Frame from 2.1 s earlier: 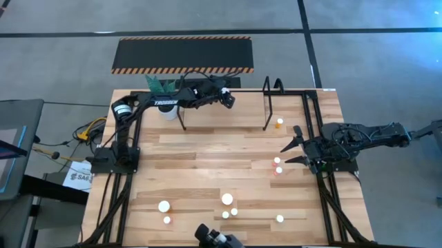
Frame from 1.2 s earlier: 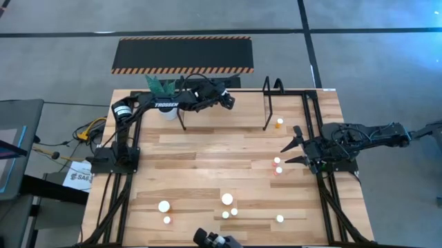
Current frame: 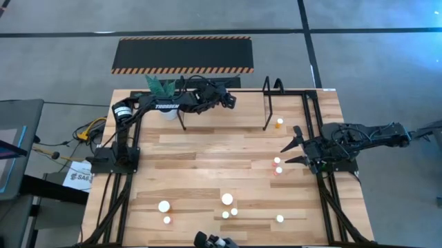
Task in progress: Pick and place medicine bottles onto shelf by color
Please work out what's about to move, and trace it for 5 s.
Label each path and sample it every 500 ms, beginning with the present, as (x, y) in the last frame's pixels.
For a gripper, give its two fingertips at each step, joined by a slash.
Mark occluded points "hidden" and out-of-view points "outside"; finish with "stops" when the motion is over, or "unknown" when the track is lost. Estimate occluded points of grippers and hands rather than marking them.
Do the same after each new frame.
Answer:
robot's left gripper: (221, 90)/(229, 93) (222, 91)/(230, 94) (222, 91)/(230, 94) (222, 92)/(230, 95) (223, 89)/(231, 91) (225, 88)/(233, 93) (204, 121)/(212, 129) (175, 178)/(186, 183) (158, 202)/(171, 205) stops

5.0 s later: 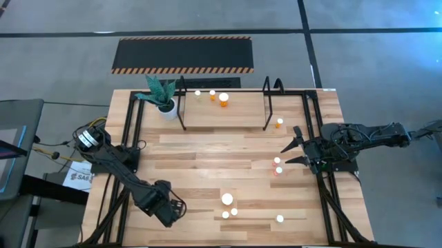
robot's left gripper: (159, 204)/(171, 207) (160, 204)/(172, 207) (161, 202)/(173, 206) (161, 205)/(172, 208) (165, 203)/(173, 206) (181, 176)/(188, 181) (187, 147)/(194, 151) (190, 145)/(196, 150) (189, 145)/(197, 151) (189, 144)/(197, 150) (188, 137)/(197, 145)

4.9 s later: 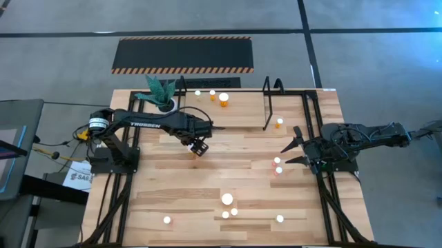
large orange medicine bottle: (227, 200) (227, 200) (227, 200) (227, 200) (227, 200) (227, 200) (227, 200) (227, 200) (227, 197) (227, 191) (227, 171)
robot's left gripper: (188, 139)/(196, 146) (203, 146)/(209, 155) (223, 159)/(225, 172) (226, 159)/(228, 172) (227, 179)/(226, 193) (225, 190)/(223, 205) (230, 194)/(228, 209) (232, 191)/(231, 205) (234, 191)/(233, 203) (233, 188)/(234, 197) (230, 159)/(234, 167)

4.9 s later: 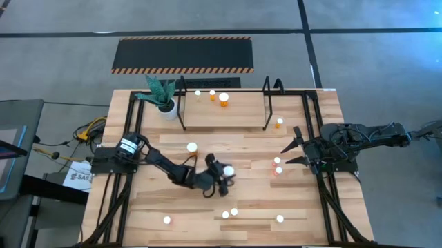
large orange medicine bottle: (228, 173) (224, 163) (220, 152) stops
robot's left gripper: (232, 165)/(235, 173) (222, 148)/(228, 153) (220, 146)/(226, 151) (220, 144)/(228, 150) (222, 143)/(230, 151) (228, 184)/(229, 198) (222, 201)/(221, 215) (232, 205)/(230, 219) (226, 206)/(225, 220) (183, 210)/(186, 222) (165, 209)/(171, 219)

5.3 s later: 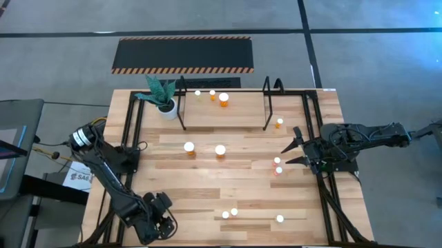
robot's left gripper: (166, 212)/(173, 221) (166, 212)/(173, 222) (166, 213)/(174, 224) (167, 215)/(172, 223) (170, 215)/(173, 220) (180, 200)/(183, 205) (180, 198)/(183, 204) (154, 199)/(156, 211) (158, 200)/(159, 212) (162, 200)/(163, 212) (162, 200)/(163, 212)

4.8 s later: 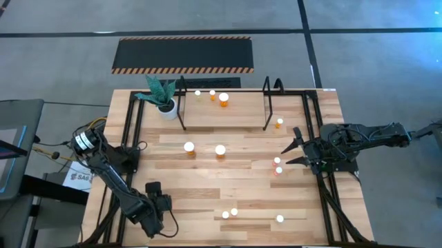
small pink medicine bottle: hidden hidden hidden hidden hidden hidden hidden hidden (153, 225) (163, 231) (172, 237)
robot's left gripper: (162, 200)/(163, 212) (162, 200)/(163, 212) (163, 202)/(163, 213) (161, 203)/(163, 215) (161, 202)/(164, 213) (161, 203)/(164, 212) (164, 205)/(166, 210) (160, 212)/(162, 216) (155, 219)/(157, 222) (159, 233)/(162, 236) (175, 239)/(178, 241)

